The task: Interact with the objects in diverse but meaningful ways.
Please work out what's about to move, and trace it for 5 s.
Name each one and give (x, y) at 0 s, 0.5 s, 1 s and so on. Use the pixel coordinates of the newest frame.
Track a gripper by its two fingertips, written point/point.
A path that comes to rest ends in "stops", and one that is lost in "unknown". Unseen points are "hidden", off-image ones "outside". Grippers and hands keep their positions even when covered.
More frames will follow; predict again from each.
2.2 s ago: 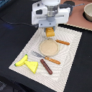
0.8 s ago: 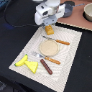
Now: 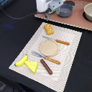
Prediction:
gripper: (49, 17)/(57, 11) (45, 24)/(55, 17) (45, 35)/(55, 28) (43, 48)/(54, 40) (39, 57)/(51, 49) (37, 64)/(50, 56) (36, 68)/(48, 60) (36, 68)/(49, 61) (39, 70)/(51, 62) (41, 72)/(53, 63) (40, 73)/(52, 65)

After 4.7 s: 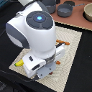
brown toy sausage: (46, 67) (46, 67) (46, 68) hidden hidden (56, 50) (57, 40) (57, 28) (56, 16) (56, 9) (56, 5)
gripper: (41, 72)/(53, 64) (40, 73)/(52, 65) (41, 73)/(48, 69) (46, 72)/(49, 70) (51, 67)/(54, 65) (54, 52)/(57, 50) (56, 40)/(59, 39) (57, 30)/(59, 28) (56, 18)/(58, 17) (56, 10)/(57, 9) (57, 5)/(58, 4)

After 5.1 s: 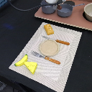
brown toy sausage: (56, 4) (55, 2) (54, 0) (52, 0) hidden hidden hidden (48, 8) (48, 8) (48, 8) hidden
gripper: (57, 5)/(58, 4) (56, 3)/(57, 2) (54, 1)/(55, 0) outside outside outside outside outside outside outside (56, 8)/(60, 1)

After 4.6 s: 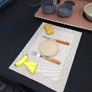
gripper: (56, 1)/outside (56, 9)/(61, 3) (54, 18)/(60, 11) (50, 27)/(58, 20) (45, 37)/(55, 29) (40, 46)/(51, 38) (36, 52)/(46, 43) (31, 58)/(41, 47) (26, 64)/(35, 52) (24, 66)/(34, 54) (25, 67)/(35, 56)

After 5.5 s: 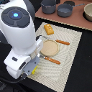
yellow cheese wedge: (31, 67) (31, 67) (30, 68) (31, 69) (34, 67) (39, 61) (46, 53) (53, 42) (58, 31) (61, 23) (63, 16)
gripper: (25, 69)/(34, 58) (25, 72)/(34, 60) (25, 71)/(32, 63) (26, 70)/(31, 65) (31, 69)/(36, 62) (35, 62)/(40, 55) (44, 54)/(47, 47) (54, 43)/(56, 37) (60, 33)/(60, 27) (64, 24)/(63, 19) (66, 17)/(65, 12)

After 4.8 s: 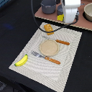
yellow cheese wedge: (63, 18) (64, 12) (65, 6) (65, 3) (66, 4) (65, 11) stops
gripper: (65, 19)/(65, 15) (67, 13)/(65, 9) (67, 7)/(65, 3) (68, 2)/outside (68, 3)/outside (69, 5)/(65, 1) (72, 2)/outside outside outside (71, 4)/outside (65, 10)/(72, 5)

